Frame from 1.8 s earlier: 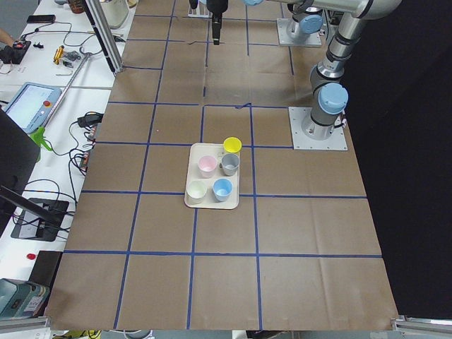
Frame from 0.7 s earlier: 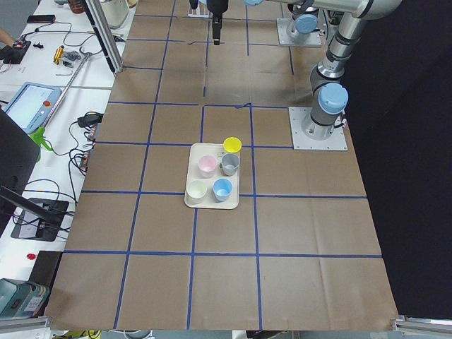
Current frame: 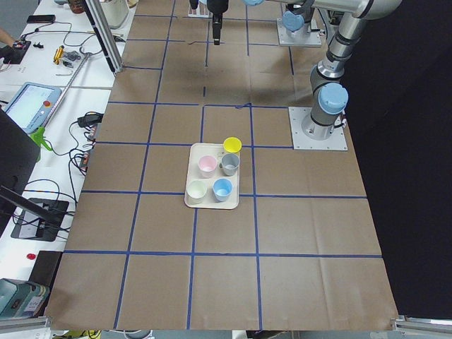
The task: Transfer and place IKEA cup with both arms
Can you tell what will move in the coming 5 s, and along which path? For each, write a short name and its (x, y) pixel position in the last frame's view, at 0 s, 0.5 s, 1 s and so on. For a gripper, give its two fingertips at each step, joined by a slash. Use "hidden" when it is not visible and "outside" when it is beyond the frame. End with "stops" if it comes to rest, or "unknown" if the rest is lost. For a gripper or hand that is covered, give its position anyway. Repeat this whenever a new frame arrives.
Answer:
robot's left gripper: (217, 45)/(218, 31) (217, 45)/(218, 31) (217, 45)/(218, 31) (217, 45)/(218, 31) (217, 45)/(218, 30) (217, 45)/(218, 31) (217, 45)/(218, 31) (217, 45)/(218, 30) (222, 45)/(221, 27) (230, 50)/(230, 27) (234, 62)/(237, 38)

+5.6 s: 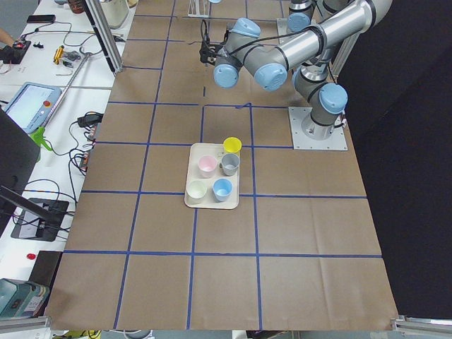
light blue cup: (215, 0) hidden hidden hidden hidden hidden hidden hidden hidden hidden (224, 78)
robot's left gripper: (227, 50)/(230, 28) (221, 36)/(223, 13) (222, 26)/(223, 3) (227, 19)/outside (229, 10)/(230, 1) (231, 5)/(231, 4) (230, 5)/(230, 4) (228, 3)/(229, 2) (226, 7)/(226, 6) (230, 40)/(231, 39) (223, 71)/(223, 71)
robot's right gripper: outside outside/(228, 8) (234, 0)/(234, 13) (232, 1)/(233, 14) (232, 1)/(232, 14) (230, 0)/(231, 14) outside/(229, 13) outside/(223, 9) outside/(221, 4) outside outside

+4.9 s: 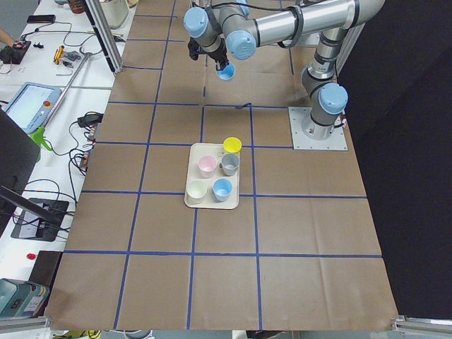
light blue cup: (226, 72) (218, 96) (210, 120) (207, 137) (208, 143) (208, 145) stops
robot's left gripper: (227, 64)/(227, 64) (210, 92)/(210, 92) (206, 113)/(206, 113) (208, 131)/(208, 130) (208, 136)/(208, 136) (207, 138)/(207, 138) (208, 141)/(207, 138) (207, 142)/(205, 131) (204, 120)/(204, 105) (208, 79)/(208, 65) (209, 53)/(211, 39)

